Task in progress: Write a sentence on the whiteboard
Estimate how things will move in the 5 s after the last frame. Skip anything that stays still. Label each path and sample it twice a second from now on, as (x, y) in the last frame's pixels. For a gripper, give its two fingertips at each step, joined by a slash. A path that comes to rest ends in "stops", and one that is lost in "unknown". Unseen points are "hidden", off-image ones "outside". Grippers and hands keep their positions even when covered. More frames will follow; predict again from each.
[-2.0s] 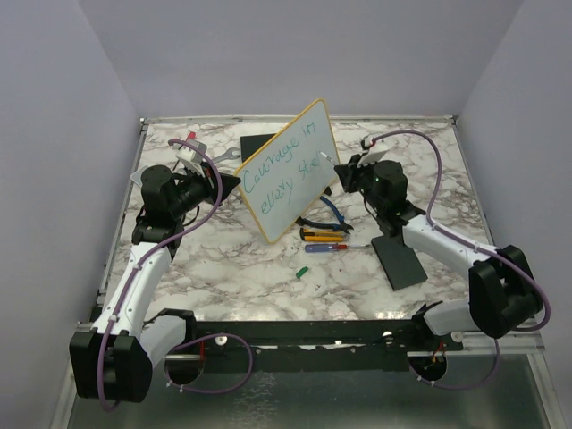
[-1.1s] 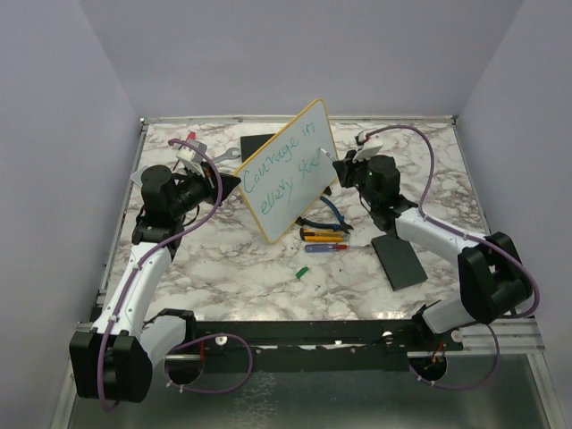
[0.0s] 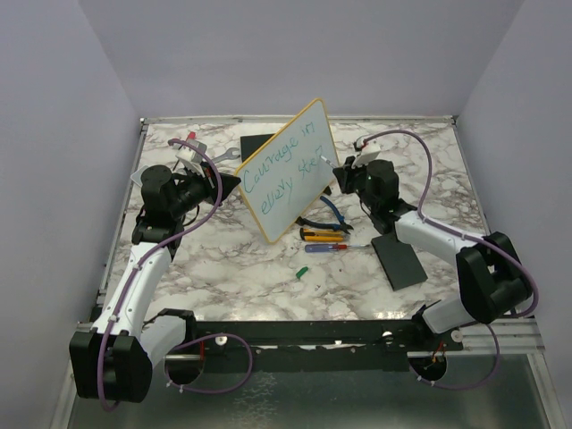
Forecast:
white marker pen: (337, 169) (335, 173) (349, 172) (342, 176) (342, 176) (343, 176) (349, 174) (366, 175) (368, 175) (370, 176) (372, 177)
robot's left gripper: (239, 177)/(239, 177) (239, 177)/(239, 177) (239, 177)/(239, 177) (239, 177)/(239, 177) (239, 177)/(239, 177) (239, 177)/(239, 177) (239, 177)/(239, 177) (235, 175)/(244, 179) (225, 170)/(248, 182) (214, 177)/(242, 188) (257, 215)/(279, 229)
robot's right gripper: (335, 169)/(336, 169) (335, 171)/(336, 170) (349, 170)/(350, 170) (343, 176)/(344, 176) (343, 175)/(344, 175) (342, 177)/(343, 177) (351, 174)/(353, 174) (366, 173)/(368, 173) (368, 174)/(369, 174) (372, 175)/(373, 175) (374, 176)/(375, 176)

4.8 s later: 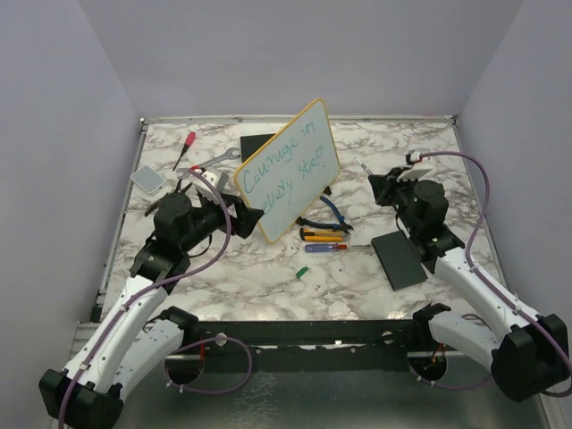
white marker pen: (372, 176) (373, 178) (373, 184) (373, 185) (373, 185) (373, 185) (370, 186) (362, 194) (348, 220) (337, 249) (334, 252)
green marker cap: (302, 272) (302, 272) hidden hidden hidden hidden hidden hidden (299, 250) (302, 259) (303, 260)
robot's left gripper: (239, 198)/(263, 210) (283, 242)/(303, 259) (296, 265)/(310, 277) (299, 267)/(310, 278) (299, 270)/(307, 278) (301, 273)/(305, 277) (302, 272)/(303, 273) (297, 238)/(298, 239) (295, 255)/(296, 257) (298, 261)/(299, 263) (299, 263)/(300, 264)
robot's right gripper: (373, 175)/(375, 175) (374, 176)/(375, 176) (374, 182)/(375, 182) (373, 184)/(375, 184) (373, 184)/(375, 184) (374, 185)/(375, 185) (376, 186)/(377, 186) (363, 189)/(364, 189) (352, 224)/(352, 224) (349, 246)/(350, 245) (349, 248)/(349, 248)

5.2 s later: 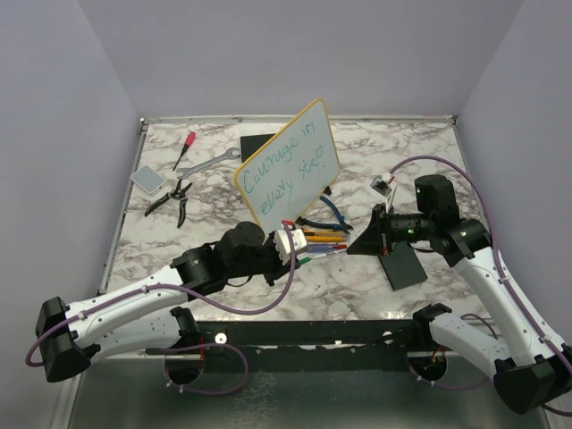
white marker pen: (333, 253) (333, 253) (332, 255) (331, 258) (331, 260) (329, 263) (329, 263) (328, 262) (325, 265) (321, 269) (315, 274)
green marker cap: (304, 261) (304, 261) (304, 263) (304, 266) (305, 268) (307, 270) (308, 271) (308, 271) (305, 274) (301, 278) (295, 282)
robot's left gripper: (299, 263)/(300, 265) (300, 264)/(300, 266) (299, 266)/(300, 267) (299, 266)/(300, 268) (300, 269)/(301, 271) (302, 272)/(303, 274) (305, 273)/(305, 274) (305, 272)/(305, 274) (302, 274)/(303, 276) (298, 278)/(298, 280) (294, 282)/(295, 283)
robot's right gripper: (348, 249)/(349, 248) (348, 249)/(349, 248) (348, 251)/(348, 250) (348, 251)/(348, 251) (346, 255)/(346, 255) (343, 258)/(343, 258) (340, 259)/(340, 259) (338, 258)/(338, 258) (335, 261)/(335, 261) (329, 267)/(329, 266) (322, 271)/(322, 270)

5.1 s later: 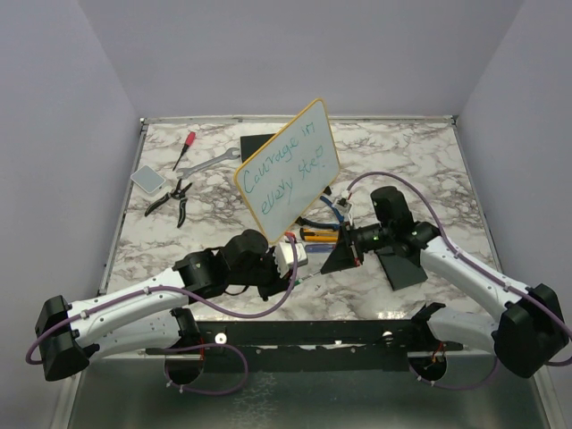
white marker pen: (314, 274) (317, 265) (325, 244) (329, 230) (329, 227) (328, 227) (327, 226) (326, 223) (324, 219) (324, 215) (326, 211)
green marker cap: (294, 283) (297, 272) (304, 244) (306, 226) (305, 221) (303, 221) (301, 220) (300, 216) (298, 210) (298, 205) (299, 201)
robot's left gripper: (294, 283)/(294, 284) (297, 269)/(298, 272) (293, 238)/(304, 258) (281, 207)/(301, 220) (287, 202)/(299, 208) (294, 205)/(300, 209) (299, 208)/(300, 208) (299, 207)/(300, 207) (298, 200)/(298, 200) (298, 195)/(299, 195) (301, 191)/(301, 191)
robot's right gripper: (321, 271)/(321, 271) (324, 258)/(324, 257) (334, 243)/(335, 242) (341, 229)/(342, 228) (338, 229)/(338, 228) (338, 227)/(338, 226) (337, 227)/(338, 226) (336, 226)/(336, 225) (332, 220)/(332, 219) (331, 216)/(331, 215) (333, 212)/(333, 211)

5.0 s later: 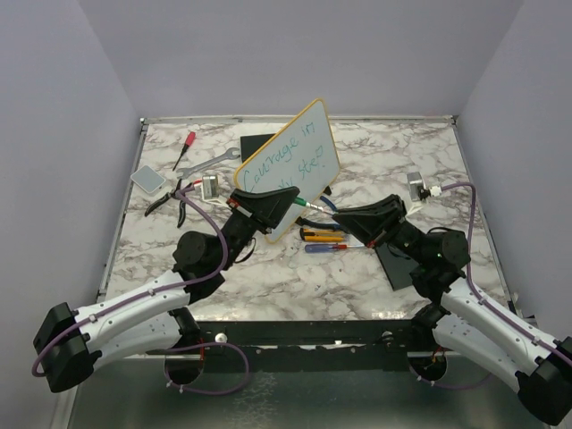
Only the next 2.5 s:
white marker pen: (326, 211) (334, 216) (332, 240) (320, 264) (316, 269) (316, 269)
green marker cap: (299, 201) (312, 209) (313, 239) (301, 264) (297, 262) (297, 262)
robot's left gripper: (301, 191)/(301, 191) (296, 209)/(315, 215) (282, 202)/(306, 212) (279, 201)/(304, 211) (257, 180)/(285, 190) (194, 144)/(229, 143)
robot's right gripper: (333, 212)/(333, 211) (357, 210)/(358, 210) (331, 249)/(332, 249) (322, 261)/(333, 260) (326, 231)/(352, 229) (371, 189)/(401, 193)

